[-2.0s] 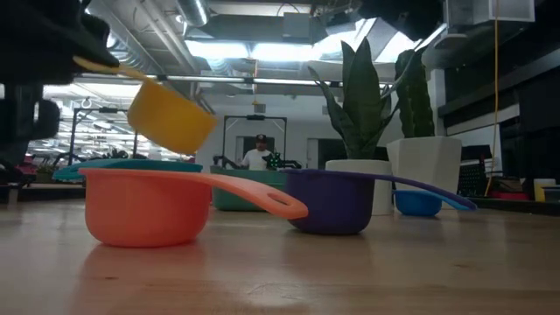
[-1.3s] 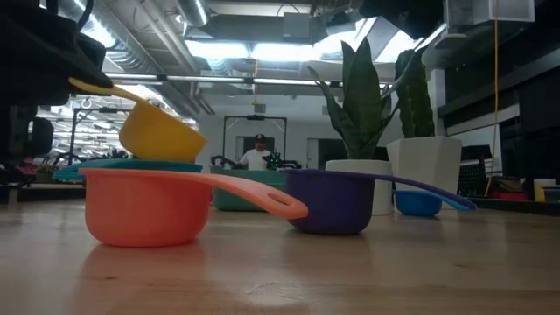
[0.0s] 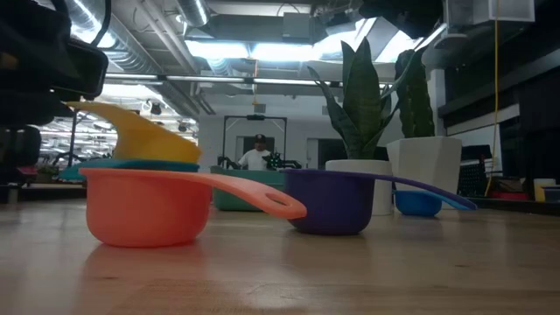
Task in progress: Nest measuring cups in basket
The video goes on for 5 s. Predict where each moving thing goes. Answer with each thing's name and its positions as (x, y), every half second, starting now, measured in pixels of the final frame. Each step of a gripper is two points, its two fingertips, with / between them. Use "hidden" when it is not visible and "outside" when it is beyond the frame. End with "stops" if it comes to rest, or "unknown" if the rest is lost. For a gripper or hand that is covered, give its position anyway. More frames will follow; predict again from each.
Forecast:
yellow measuring cup: (148, 147) (140, 179) stops
purple measuring cup: (345, 199) (345, 199) (345, 199) (345, 199) (345, 199) (345, 199) (345, 199) (345, 199) (345, 199) (345, 199) (330, 198)
robot's left gripper: (65, 110)/(70, 82) (56, 76)/(59, 43) outside outside outside (373, 22)/outside (369, 52)/(378, 25) (325, 81)/(339, 66) (322, 155)/(337, 148) (304, 174)/(318, 170) (298, 197)/(312, 195)
robot's right gripper: (366, 25)/(363, 34) (373, 28)/(370, 38) (485, 45)/(475, 53) (506, 99)/(495, 102) (549, 110)/(533, 116) outside/(544, 116) outside/(544, 116) outside/(542, 114) (551, 103)/(534, 109) stops

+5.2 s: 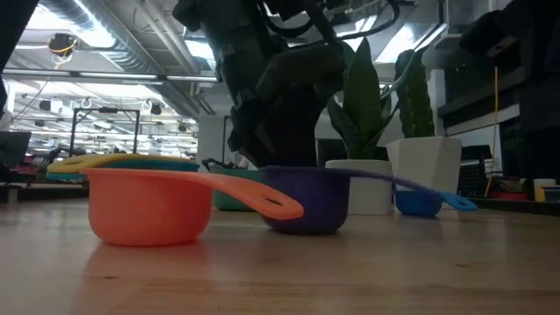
purple measuring cup: (319, 197) (324, 199) (275, 108) (192, 70) (140, 108) (140, 136) (140, 153) (139, 171) stops
robot's left gripper: (299, 200)/(313, 198) (303, 200)/(308, 199) (316, 133)/(316, 132) (217, 84)/(215, 82) (179, 127)/(176, 126) (191, 137)/(186, 136) (201, 138)/(186, 137) (216, 137)/(206, 134) (224, 98)/(218, 84) (186, 75)/(174, 56) (214, 97)/(207, 87)
robot's right gripper: (549, 99)/(532, 105) (549, 98)/(532, 105) (547, 92)/(530, 100) (545, 88)/(528, 96) (544, 84)/(527, 93) (543, 81)/(525, 90) (543, 81)/(525, 90) (543, 81)/(525, 90) (543, 81)/(525, 90) (543, 81)/(526, 90) (536, 82)/(520, 90)

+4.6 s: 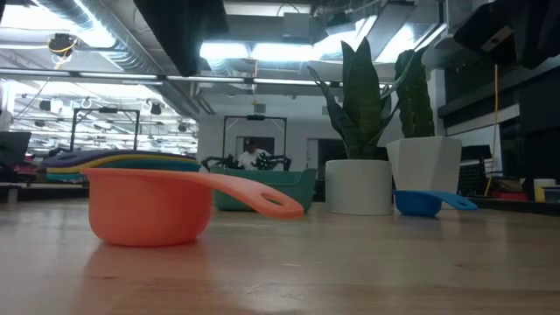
orange measuring cup: (166, 205) (166, 205) (166, 205) (166, 205) (166, 205) (219, 207) (179, 139) (140, 71) (139, 66) (147, 76) (144, 100)
robot's left gripper: (193, 77)/(182, 62) (213, 112)/(206, 105) (207, 155)/(199, 153) (185, 187)/(175, 189) (188, 198)/(180, 201) (223, 192)/(222, 193) (292, 83)/(291, 83) (208, 58)/(206, 57) (165, 71)/(163, 71) (193, 85)/(192, 85) (192, 106)/(191, 106)
robot's right gripper: (543, 81)/(526, 90) (525, 83)/(510, 90) (521, 78)/(505, 86) stops

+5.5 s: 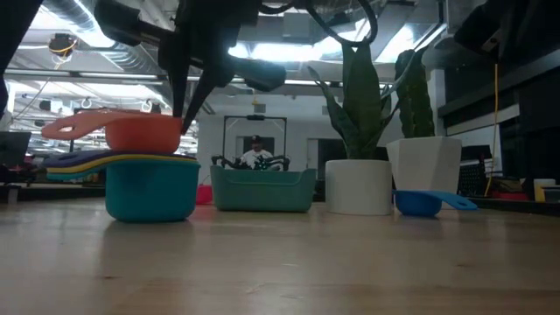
orange measuring cup: (132, 133) (141, 167) stops
small blue measuring cup: (426, 202) (426, 202) (426, 202) (426, 202) (426, 202) (426, 202) (426, 202) (426, 202) (426, 202) (431, 201) (441, 199)
robot's left gripper: (178, 134)/(177, 134) (193, 138)/(181, 135) (203, 129)/(190, 125) (203, 61)/(195, 56) (220, 66)/(216, 62) (235, 87)/(233, 83) stops
robot's right gripper: (519, 77)/(506, 86) (519, 77)/(506, 86) (519, 76)/(506, 86) (469, 67)/(466, 72) (464, 116)/(468, 119) (445, 159)/(450, 162) (433, 178)/(438, 182) (426, 185)/(431, 189) (425, 197)/(430, 200) (426, 209)/(431, 212) (433, 219)/(434, 219)

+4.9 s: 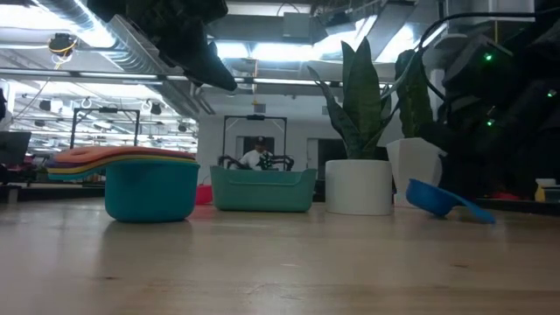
small blue measuring cup: (439, 199) (449, 198) (457, 118) hidden (291, 2) (265, 3) (261, 3) (263, 5) (259, 4) (255, 0) (252, 0)
robot's left gripper: (235, 87)/(233, 83) (229, 78)/(225, 73) (209, 61)/(205, 52) (205, 45)/(203, 35) (238, 11)/(240, 1) (244, 4)/outside (246, 11)/(250, 6) (244, 14)/(248, 9) (243, 15)/(247, 10) stops
robot's right gripper: (432, 218)/(434, 219) (440, 223)/(440, 223) (421, 160)/(421, 160) (364, 36)/(364, 36) outside (265, 1)/(265, 2) outside (263, 9)/(264, 10) (264, 9)/(264, 9) outside outside

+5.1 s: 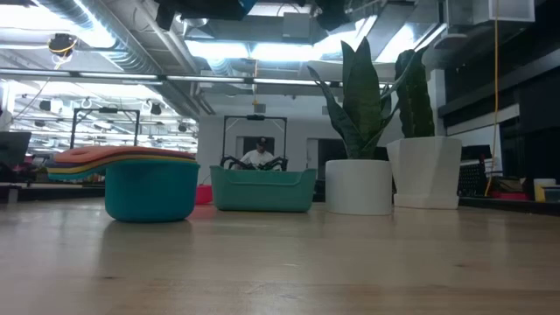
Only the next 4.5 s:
small blue measuring cup: (251, 0) (251, 0) hidden (207, 0) (184, 37) (158, 97) (151, 115) (150, 122) (149, 129) (143, 159)
robot's left gripper: (244, 14)/(244, 14) (244, 16)/(244, 15) outside outside outside (91, 57)/(91, 57) (92, 77)/(92, 76) (108, 91)/(109, 87) (101, 109)/(107, 89) outside
robot's right gripper: outside outside/(264, 4) outside (359, 29)/(361, 36) (372, 76)/(375, 82) (374, 86)/(376, 92) (371, 82)/(374, 88) stops

